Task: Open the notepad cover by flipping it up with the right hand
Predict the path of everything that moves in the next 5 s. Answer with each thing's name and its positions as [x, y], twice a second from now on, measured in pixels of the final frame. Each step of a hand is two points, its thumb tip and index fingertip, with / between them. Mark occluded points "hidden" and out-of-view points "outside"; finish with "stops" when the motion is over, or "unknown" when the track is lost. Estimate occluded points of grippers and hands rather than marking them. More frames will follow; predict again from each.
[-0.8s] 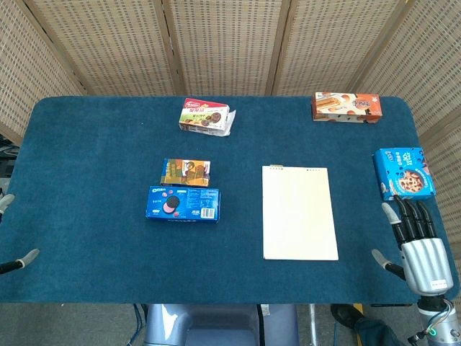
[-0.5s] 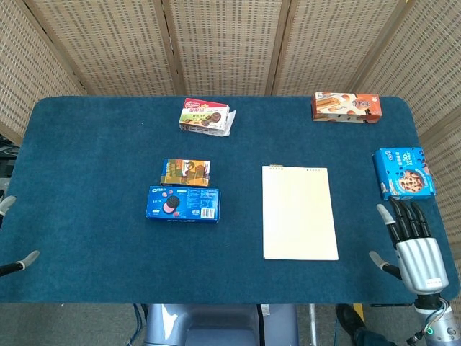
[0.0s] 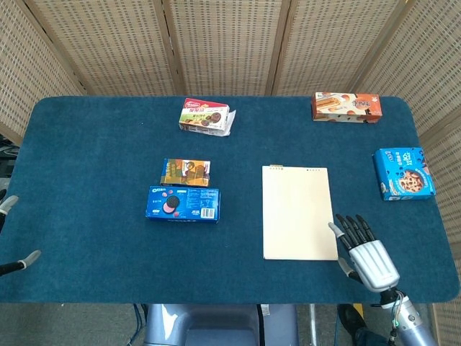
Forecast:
cream-covered spiral notepad: [298, 213] [298, 213] [298, 213] [298, 213] [298, 212] [295, 204] [294, 199] [293, 198] [294, 201] [300, 218] [304, 236]
left robot hand: [40, 252]/[17, 197] [42, 251]/[21, 196] [44, 250]/[23, 196] [44, 250]/[24, 195] stops
right robot hand: [339, 259]/[329, 223] [325, 260]/[310, 230] [313, 258]/[296, 234] [309, 256]/[292, 235] [307, 252]/[292, 233] [306, 241]/[292, 221] [297, 225]/[282, 203] [293, 217]/[282, 201] [296, 216]/[291, 206] [304, 228]/[299, 220] [307, 232]/[301, 226]

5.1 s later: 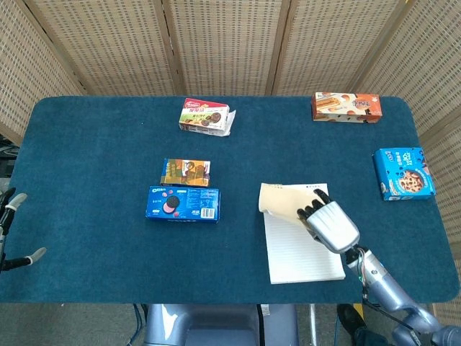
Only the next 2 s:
cream-covered spiral notepad: [301, 233] [292, 203] [291, 194] [290, 188] [289, 185]
left robot hand: [45, 248]/[27, 194] [39, 234]/[16, 183] [41, 227]/[19, 177] [45, 231]/[24, 178] [47, 233]/[27, 180]
right robot hand: [305, 221]/[299, 214] [287, 143]/[281, 136] [300, 112]/[297, 91] [323, 134]/[325, 93] [337, 146]/[342, 94]

